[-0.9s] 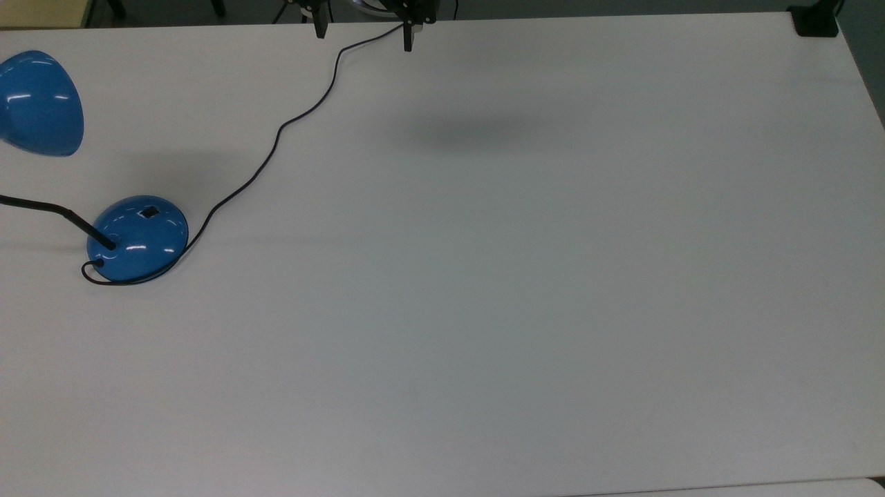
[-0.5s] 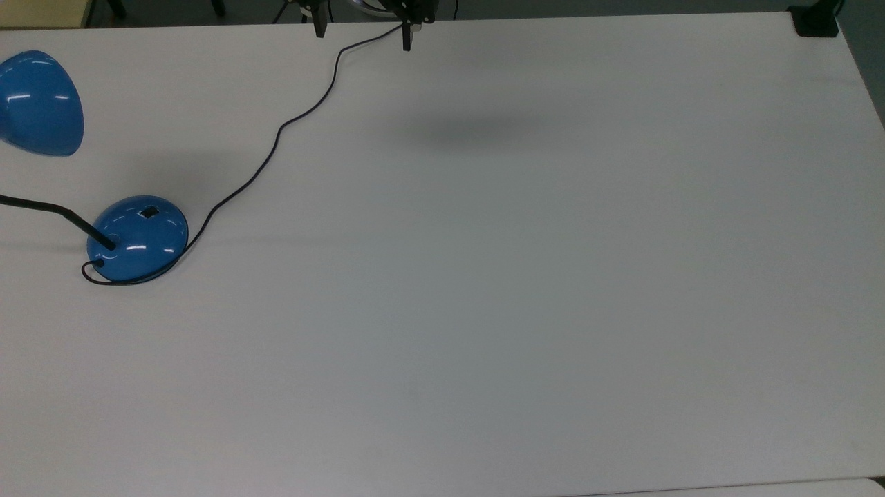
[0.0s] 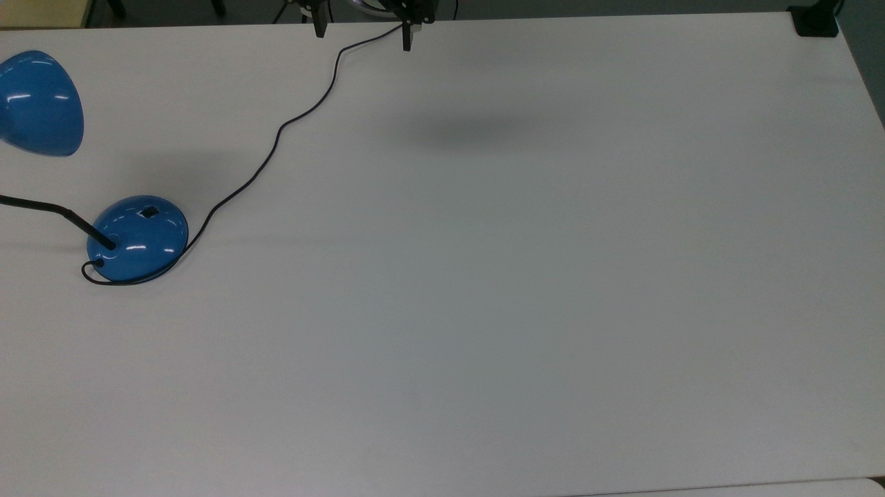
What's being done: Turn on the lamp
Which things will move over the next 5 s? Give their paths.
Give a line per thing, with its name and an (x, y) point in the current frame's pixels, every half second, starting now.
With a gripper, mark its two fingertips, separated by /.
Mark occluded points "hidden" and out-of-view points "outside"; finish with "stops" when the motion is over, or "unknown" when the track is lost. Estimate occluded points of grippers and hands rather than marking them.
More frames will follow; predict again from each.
black robot gripper: (319, 36)/(407, 50) (319, 36)/(407, 50) (319, 38)/(407, 50) (284, 34)/(370, 42) (226, 31)/(287, 36) (181, 78)/(195, 82) (172, 126)/(178, 128) (165, 171)/(172, 172) (155, 190)/(162, 193) (139, 204)/(146, 205) (139, 212)/(145, 215)

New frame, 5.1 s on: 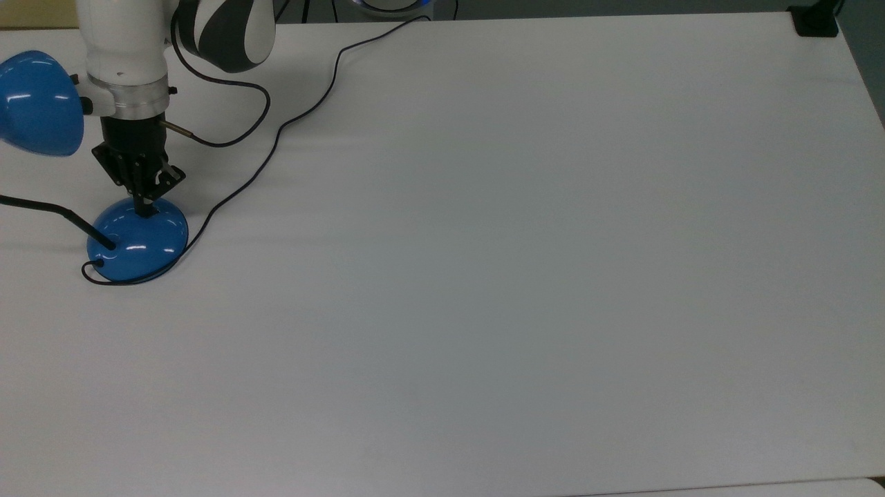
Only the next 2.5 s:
black robot gripper: (140, 214)/(147, 217) (137, 217)/(144, 220) (140, 218)/(147, 221) (206, 198)/(213, 199) (271, 119)/(320, 125) (271, 50)/(354, 54)

